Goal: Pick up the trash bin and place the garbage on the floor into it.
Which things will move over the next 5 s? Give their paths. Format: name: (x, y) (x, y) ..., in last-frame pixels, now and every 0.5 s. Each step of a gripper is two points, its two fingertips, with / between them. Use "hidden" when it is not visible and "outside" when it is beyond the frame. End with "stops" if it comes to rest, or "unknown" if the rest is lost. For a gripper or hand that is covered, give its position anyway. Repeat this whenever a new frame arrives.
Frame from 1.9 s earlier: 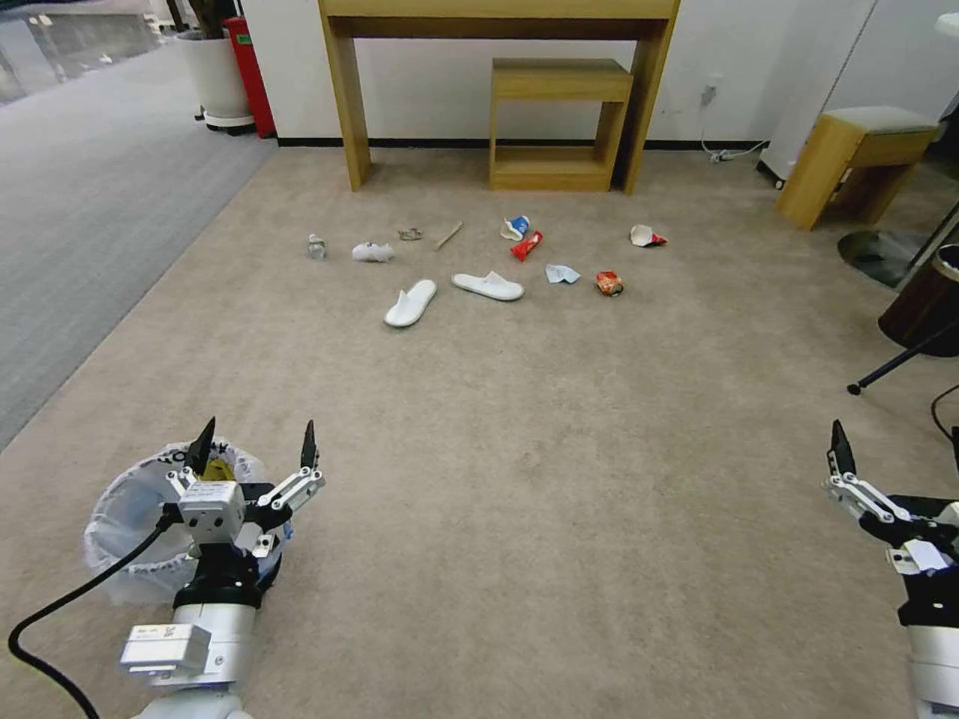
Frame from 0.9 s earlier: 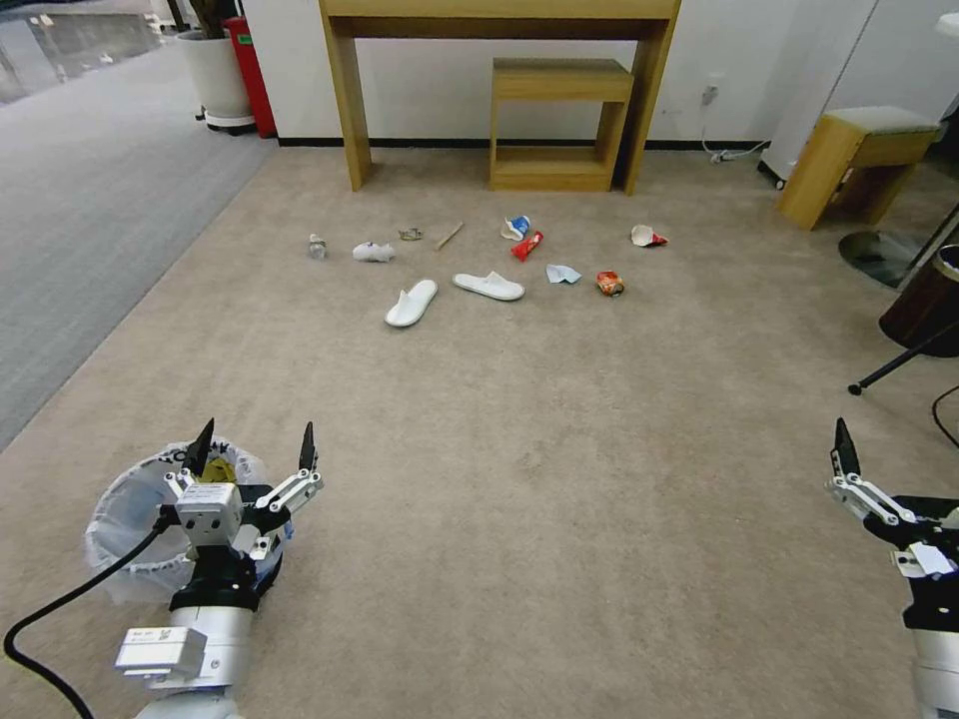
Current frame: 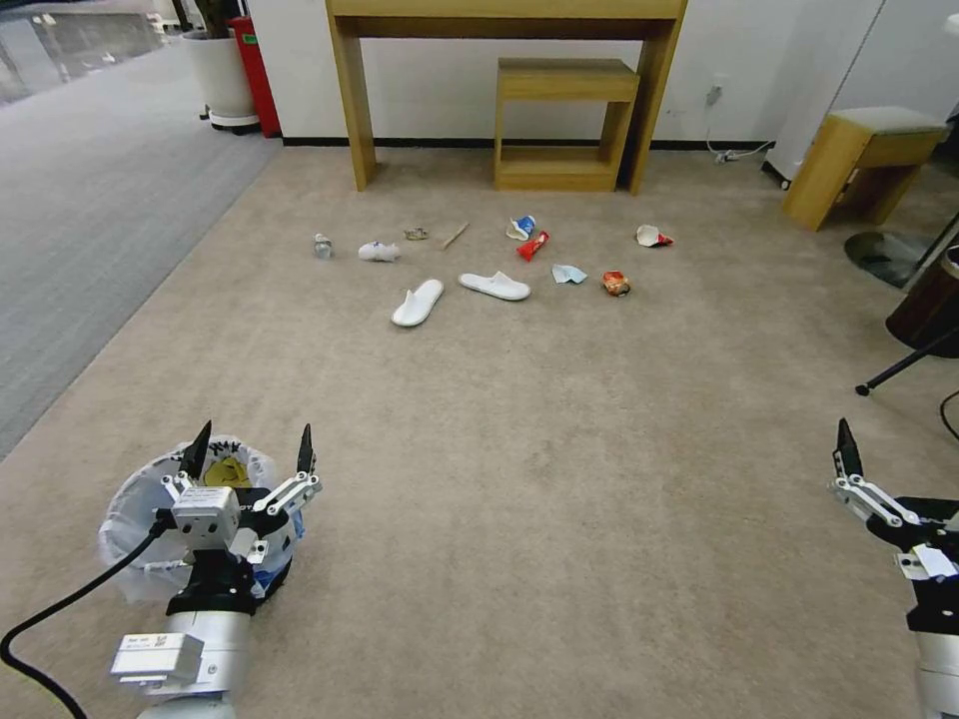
trash bin with white bag: (202, 523) (213, 523) (223, 523) (241, 523) (270, 523) (298, 523) (339, 523) (366, 523) stops
white slipper: (418, 303) (423, 303) (427, 303) (437, 303) (451, 303) (463, 303) (485, 303) (498, 303) stops
white slipper: (494, 286) (501, 286) (503, 286) (512, 286) (526, 286) (538, 286) (559, 286) (572, 286) stops
robot's left gripper: (216, 431)/(311, 431) (217, 431)/(312, 431) (218, 432)/(313, 432) (215, 432)/(311, 433) (214, 425)/(310, 427) (214, 423)/(310, 425) (215, 427)/(310, 427) (218, 427)/(312, 429) (249, 454)/(327, 454) (272, 486)/(342, 489) (249, 498)/(319, 507)

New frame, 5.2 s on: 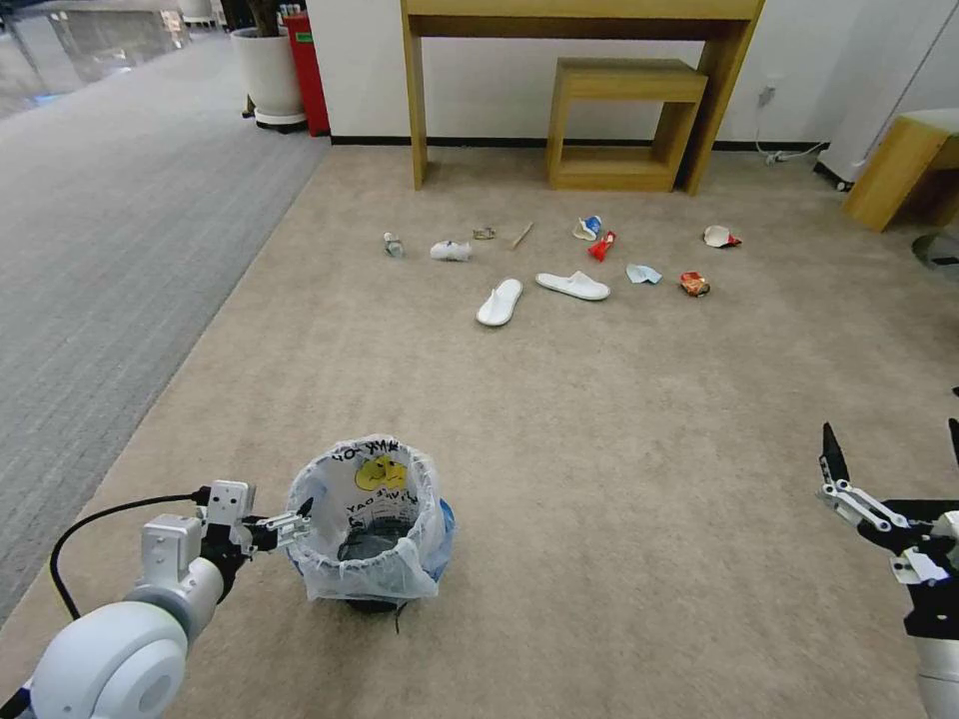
trash bin with white bag: (370, 523) (370, 523) (370, 523) (370, 523) (370, 523) (370, 523) (369, 523) (366, 524) (361, 527) (359, 517) (348, 488)
robot's left gripper: (243, 496)/(312, 504) (266, 506)/(331, 508) (280, 516)/(342, 515) (268, 508)/(330, 508) (273, 518)/(334, 513) (281, 521)/(340, 515) (285, 519)/(332, 513) (302, 523)/(317, 520) (297, 528)/(298, 528) (299, 518)/(299, 518) (273, 496)/(274, 496)
robot's right gripper: (954, 426)/(827, 429) (943, 424)/(819, 429) (927, 424)/(807, 431) (921, 429)/(802, 435) (914, 431)/(796, 439) (916, 430)/(798, 439) (913, 432)/(797, 441) (914, 431)/(798, 440) (913, 430)/(798, 438) (931, 432)/(814, 432) (947, 431)/(828, 429)

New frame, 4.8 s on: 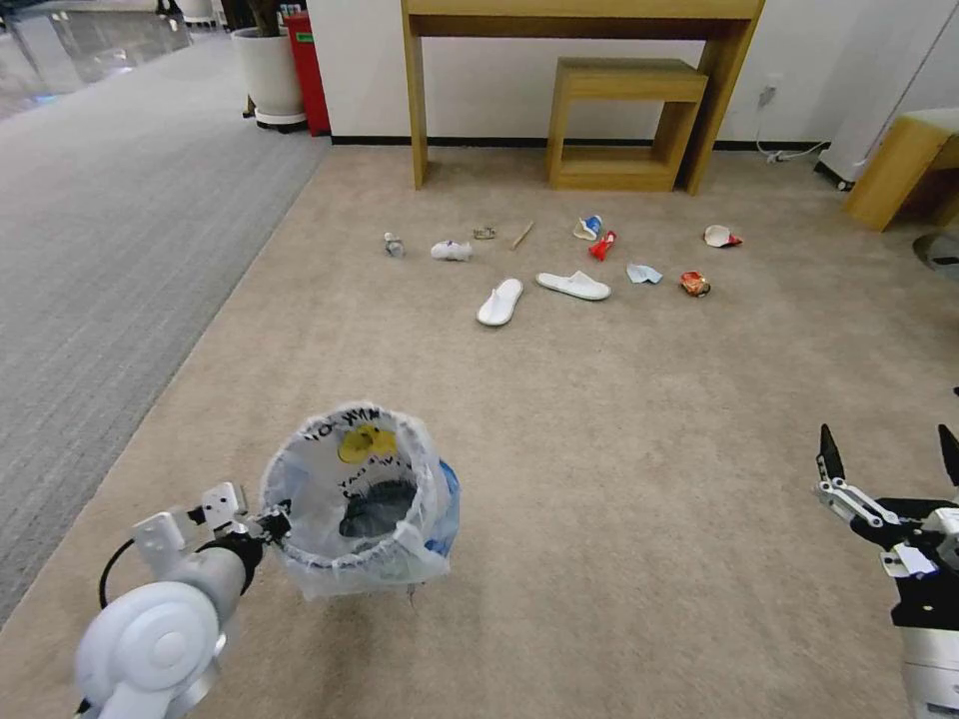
trash bin with white bag: (360, 499) (331, 471) (307, 484) (318, 496) (322, 502) (327, 505) (329, 506) (331, 506) stops
white slipper: (499, 303) (499, 303) (499, 303) (499, 303) (499, 303) (499, 303) (501, 306) (504, 325) (509, 354) (515, 400) (535, 467)
white slipper: (574, 286) (574, 286) (574, 286) (574, 286) (574, 286) (574, 286) (577, 289) (582, 306) (592, 332) (608, 373) (640, 431)
robot's left gripper: (290, 506)/(290, 506) (257, 488)/(257, 488) (228, 512)/(228, 512) (243, 524)/(243, 524) (243, 527)/(243, 527) (249, 529)/(249, 529) (251, 531)/(251, 530) (253, 530)/(253, 529) (257, 531)/(257, 531) stops
robot's right gripper: (943, 431)/(825, 430) (957, 433)/(837, 429) stops

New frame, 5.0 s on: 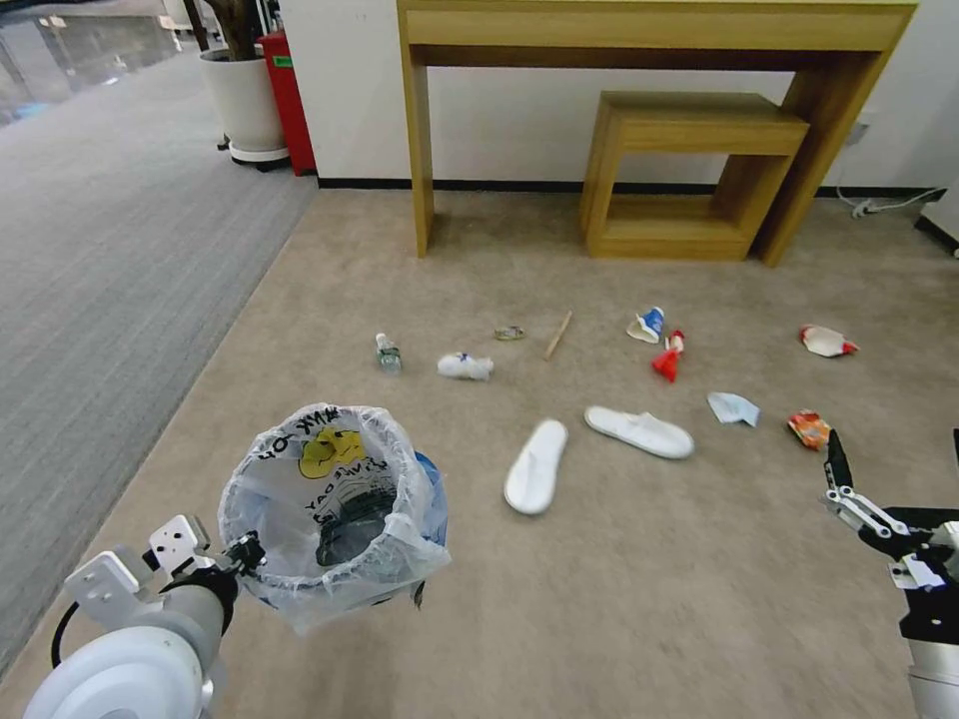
trash bin with white bag: (334, 512) (327, 507) (320, 502) (313, 510) (306, 539) (300, 568) (297, 568) (296, 561) (295, 556) (292, 561) (287, 575)
white slipper: (535, 467) (559, 495) (583, 523) (598, 539) (598, 539) (598, 539) (600, 547) (602, 556) (605, 570) (608, 586) (608, 587)
white slipper: (640, 431) (667, 456) (694, 480) (710, 494) (710, 494) (710, 494) (714, 501) (719, 510) (724, 522) (729, 535) (730, 536)
robot's left gripper: (256, 537)/(256, 537) (256, 538)/(256, 537) (247, 522)/(247, 522) (231, 529)/(231, 529) (226, 571)/(226, 571) (217, 595)/(217, 594) (209, 599)/(209, 598) (216, 581)/(216, 581) (213, 582)/(214, 581) (210, 586)/(210, 586) (208, 601)/(208, 601)
robot's right gripper: outside/(833, 436) outside/(833, 436) (948, 431)/(829, 430) (944, 410)/(830, 415) (908, 413)/(800, 424) (822, 466)/(742, 470) (787, 453)/(711, 462) (780, 451)/(703, 456) (785, 450)/(707, 455) (775, 443)/(698, 451) (722, 502)/(657, 500)

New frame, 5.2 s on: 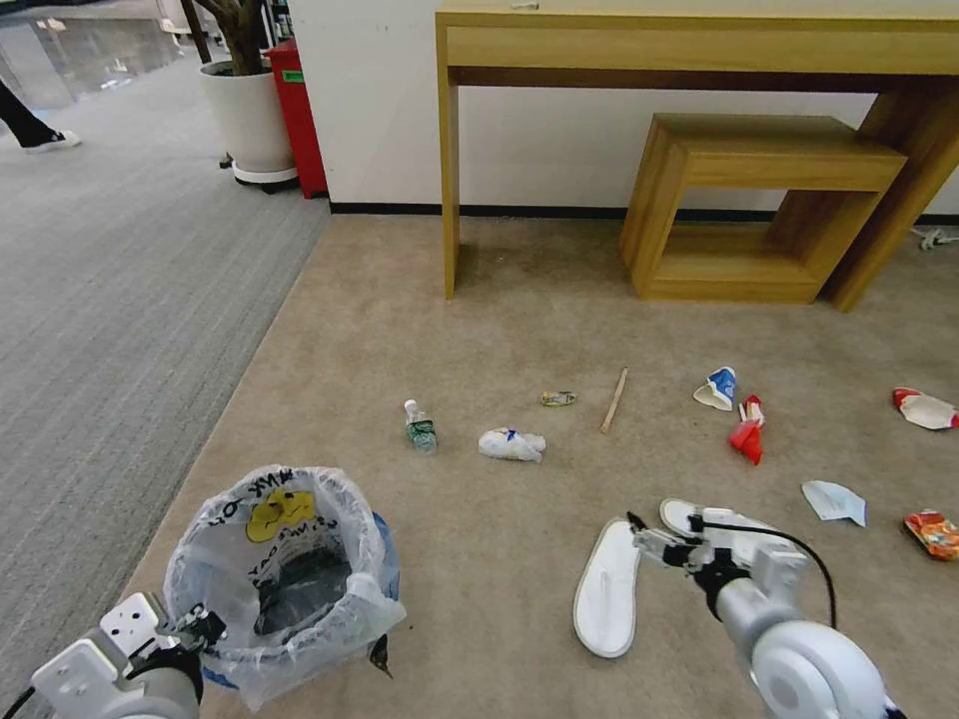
trash bin with white bag: (285, 583) (277, 600) (276, 600) (276, 600) (277, 601) (277, 601) (295, 602) (326, 594) (364, 580) (387, 570) (384, 561)
white slipper: (608, 587) (608, 587) (608, 587) (608, 587) (609, 587) (611, 586) (562, 468) (485, 424) (390, 430) (333, 446) (350, 502)
robot's left gripper: (201, 612)/(202, 611) (192, 633)/(192, 632) (190, 630)/(191, 629) (192, 626)/(192, 626) (192, 630)/(192, 629) (193, 629)/(193, 629) (198, 636)/(199, 636) (269, 612)/(269, 612) (308, 571)/(308, 571) stops
robot's right gripper: (688, 520)/(628, 515) (630, 548)/(577, 539) (620, 587)/(567, 576) (614, 594)/(568, 583) (614, 593)/(580, 585) (617, 583)/(611, 582) (585, 487)/(584, 487) (495, 433)/(495, 433) (392, 421)/(392, 421) (349, 466)/(349, 466) (370, 464)/(360, 490)

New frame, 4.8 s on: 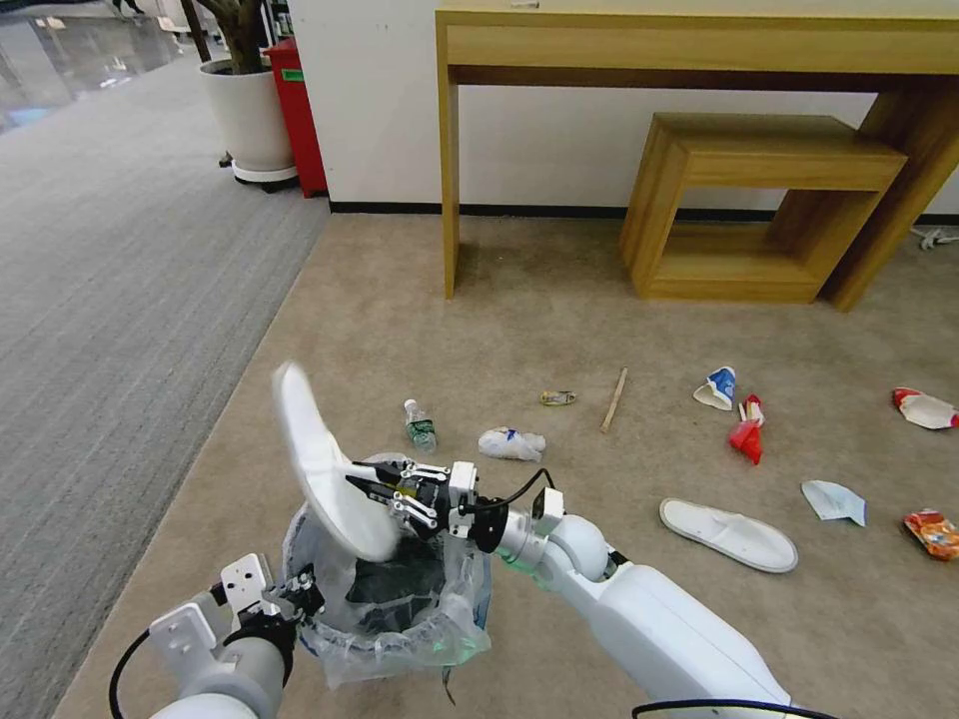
trash bin with white bag: (387, 568) (381, 550) (355, 551) (346, 534) (341, 548) (330, 568) stops
white slipper: (334, 466) (373, 557) (343, 556) (335, 541) (329, 554) (318, 574) stops
robot's left gripper: (312, 569)/(312, 569) (300, 562)/(301, 562) (274, 562)/(275, 562) (267, 548)/(268, 547) (264, 564)/(264, 564) (249, 585)/(249, 585) stops
robot's right gripper: (359, 467)/(353, 482) (404, 441)/(383, 490) (537, 371)/(490, 407) (710, 395)/(646, 417) (722, 428)/(671, 458) (695, 454)/(664, 489) (762, 489)/(719, 512) (748, 498)/(708, 520) (760, 511)/(726, 530) (757, 526)/(744, 533) (761, 539)/(760, 539)

